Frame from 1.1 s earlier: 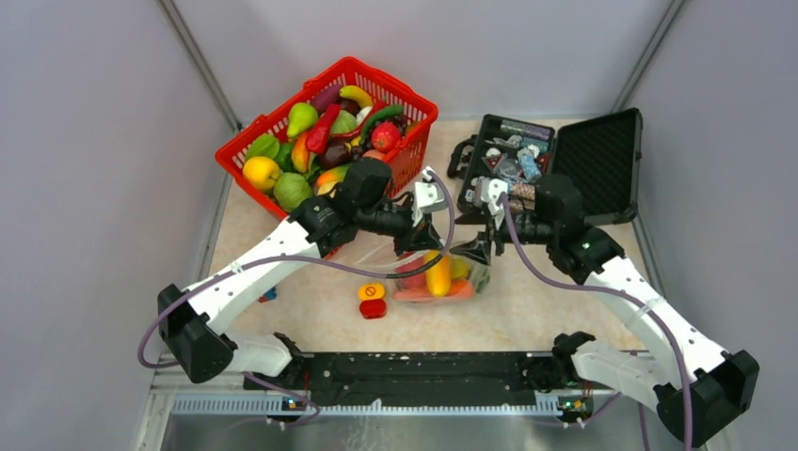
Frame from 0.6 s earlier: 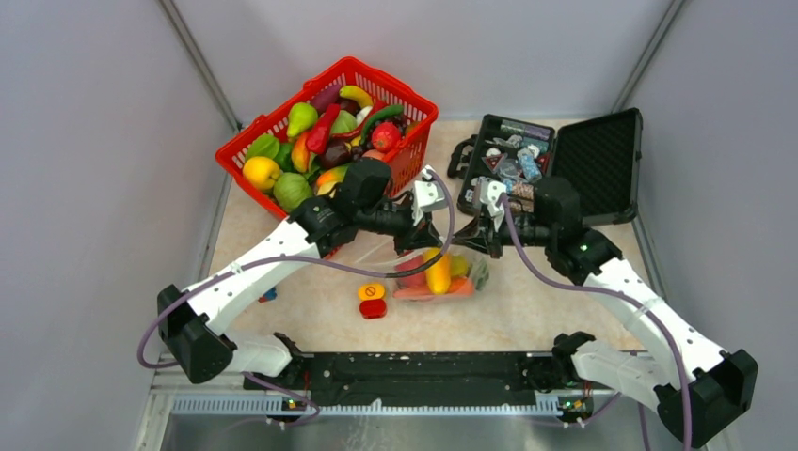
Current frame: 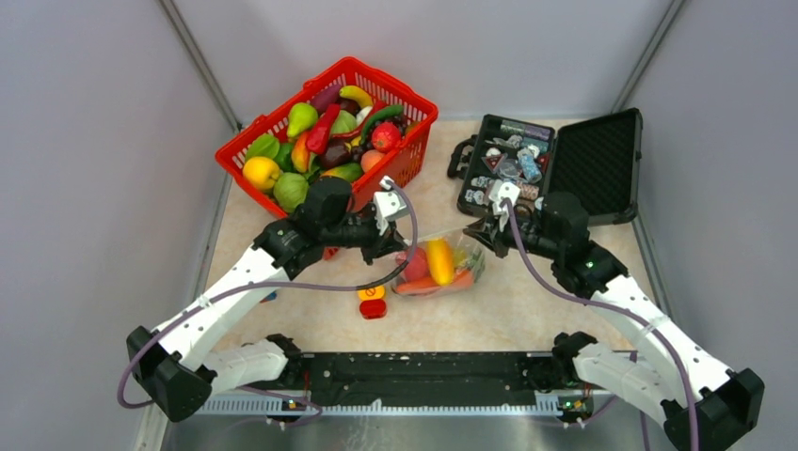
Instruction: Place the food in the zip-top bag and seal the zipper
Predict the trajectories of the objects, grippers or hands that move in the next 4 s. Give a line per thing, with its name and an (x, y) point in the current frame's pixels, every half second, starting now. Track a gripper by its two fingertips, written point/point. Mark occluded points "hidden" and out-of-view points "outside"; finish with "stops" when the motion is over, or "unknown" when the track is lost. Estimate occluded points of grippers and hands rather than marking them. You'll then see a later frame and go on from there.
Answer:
clear zip-top bag of toy food: (438, 264) (446, 258) (449, 255) (447, 259) (459, 316) (467, 315) (464, 278) (463, 261) (463, 260)
robot's left gripper: (406, 245)/(406, 245) (396, 248)/(396, 248) (379, 243)/(382, 248) (363, 226)/(388, 254) (333, 199)/(368, 220) (338, 199)/(373, 220) (341, 200)/(375, 221) (338, 200)/(373, 218) (336, 185)/(374, 192)
robot's right gripper: (465, 227)/(465, 227) (477, 220)/(478, 220) (481, 218)/(481, 218) (481, 221)/(481, 221) (481, 270)/(481, 269) (472, 237)/(472, 236) (471, 226)/(471, 226) (484, 208)/(513, 202) (520, 192)/(551, 199)

